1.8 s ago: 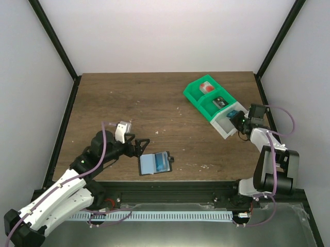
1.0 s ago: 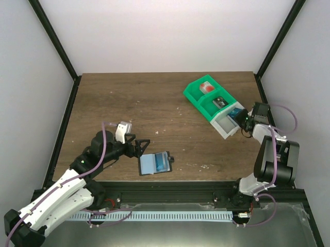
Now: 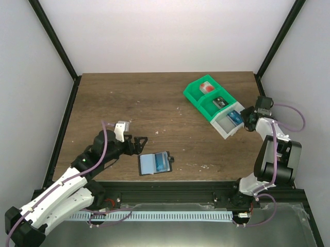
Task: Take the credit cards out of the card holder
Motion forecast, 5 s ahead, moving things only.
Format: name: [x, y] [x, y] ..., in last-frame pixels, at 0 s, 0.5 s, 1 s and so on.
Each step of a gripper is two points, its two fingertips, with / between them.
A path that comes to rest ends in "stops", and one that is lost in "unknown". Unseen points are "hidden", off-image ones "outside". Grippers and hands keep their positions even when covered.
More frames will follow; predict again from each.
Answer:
robot's left gripper: [132, 136]/[147, 138] [138, 146]/[150, 145] [146, 157]/[154, 155] [149, 163]/[155, 160] [149, 163]/[154, 160] [148, 163]/[154, 161] [150, 161]/[154, 159] [151, 162]/[155, 160] [151, 162]/[155, 160] [151, 162]/[155, 160] [153, 161]/[155, 160]
robot's right gripper: [244, 115]/[246, 119] [239, 112]/[241, 116] [201, 128]/[204, 129] [174, 153]/[177, 154] [165, 158]/[168, 159] [165, 162]/[168, 162] [165, 165]/[167, 165] [165, 165]/[168, 165] [163, 163]/[165, 164] stops

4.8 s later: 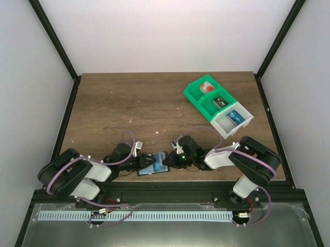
blue credit card: [157, 162] [157, 162] [157, 162] [156, 162] [152, 160] [148, 152] [147, 140] [152, 138] [156, 137] stops
robot's left gripper: [153, 161]/[156, 160] [153, 161]/[153, 161] [154, 160]/[154, 160] [155, 161]/[155, 161] [151, 160]/[151, 160] [147, 152]/[147, 152] [145, 142]/[145, 142] [145, 134]/[145, 134] [155, 140]/[155, 140] stops
robot's right gripper: [162, 164]/[164, 164] [162, 164]/[164, 164] [162, 164]/[164, 164] [161, 164]/[163, 164] [161, 164]/[162, 164] [160, 163]/[162, 164] [160, 151]/[164, 150] [161, 131]/[165, 133] [158, 131]/[161, 135] [158, 135]/[161, 138] [159, 135]/[161, 139]

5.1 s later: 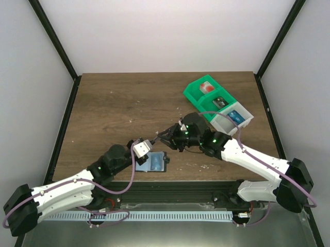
blue credit card: [157, 137] [157, 138] [159, 139] [158, 139] [189, 119] [226, 113] [232, 116] [235, 116] stops
robot's left gripper: [154, 142]/[154, 142] [155, 143]/[155, 143] [156, 142]/[156, 142] [154, 139]/[158, 145] [140, 128]/[156, 138] [144, 139]/[158, 141] [142, 141]/[157, 143] [142, 141]/[157, 142] [142, 145]/[157, 145] [141, 147]/[155, 145] [139, 149]/[154, 146]
robot's right gripper: [158, 135]/[161, 139] [159, 136]/[162, 140] [161, 134]/[163, 139] [163, 137]/[163, 137] [196, 116]/[196, 116] [232, 113]/[232, 114] [241, 116]/[241, 117] [240, 114]/[240, 115] [241, 113]/[242, 114] [246, 110]/[248, 113] [247, 108]/[249, 111]

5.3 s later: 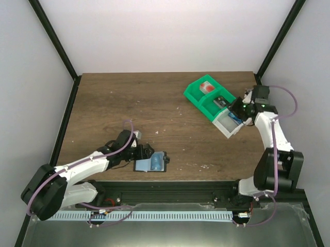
black card holder: [150, 162] [154, 163] [160, 164] [161, 164] stops
blue VIP credit card: [157, 162] [161, 163] [166, 164] [168, 164] [167, 163] [163, 163] [158, 164] [158, 165] [159, 165] [162, 163] [170, 155]
robot's left gripper: [140, 153]/[154, 151] [139, 157]/[151, 153] [146, 157]/[152, 155] [149, 164]/[151, 163] [149, 164]/[151, 163] [150, 165]/[152, 164] [148, 165]/[151, 164] [151, 161]/[153, 161] [153, 165]/[154, 165] [152, 164]/[154, 164] [155, 146]/[158, 147]
robot's right gripper: [227, 106]/[230, 109] [184, 143]/[188, 144] [167, 164]/[172, 165] [170, 166]/[175, 166] [166, 164]/[171, 165] [160, 161]/[163, 161] [157, 163]/[161, 164] [161, 164]/[165, 164] [161, 165]/[164, 165] [166, 163]/[166, 163] [172, 154]/[172, 154]

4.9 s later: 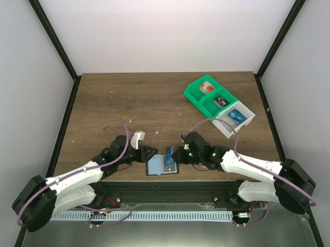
blue VIP credit card: [170, 156] [170, 149] [170, 145] [167, 147] [166, 143] [169, 139] [170, 138] [169, 139] [173, 137] [200, 120] [230, 112]
robot's left gripper: [153, 150]/[157, 151] [157, 142]/[160, 150] [160, 146]/[163, 156] [164, 151]/[164, 151] [160, 144]/[160, 144] [163, 136]/[163, 136] [161, 134]/[161, 134] [160, 136]/[160, 136] [154, 139]/[160, 138] [147, 134]/[159, 137] [143, 136]/[156, 143]
robot's right gripper: [172, 156]/[172, 156] [173, 146]/[173, 146] [173, 146]/[173, 146] [171, 147]/[171, 147] [176, 144]/[178, 150] [176, 144]/[178, 145] [174, 145]/[176, 146] [174, 145]/[174, 145] [178, 144]/[178, 144] [200, 121]/[200, 122] [241, 111]/[241, 111]

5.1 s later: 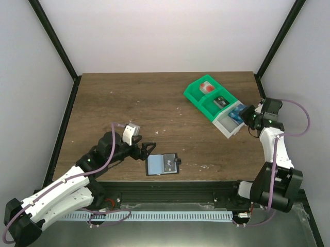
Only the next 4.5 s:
robot's left gripper: [142, 137]/[156, 144] [139, 136]/[153, 144] [139, 136]/[153, 144] [139, 136]/[153, 143] [138, 136]/[152, 143] [144, 144]/[153, 146] [153, 161]/[159, 159] [154, 165]/[160, 163] stops
robot's right gripper: [241, 112]/[241, 112] [239, 115]/[239, 116] [240, 116]/[240, 116] [241, 114]/[243, 117] [246, 115]/[248, 120] [222, 115]/[225, 119] [188, 145]/[192, 147] [171, 162]/[177, 164] [170, 164]/[176, 166] [167, 163]/[173, 164]

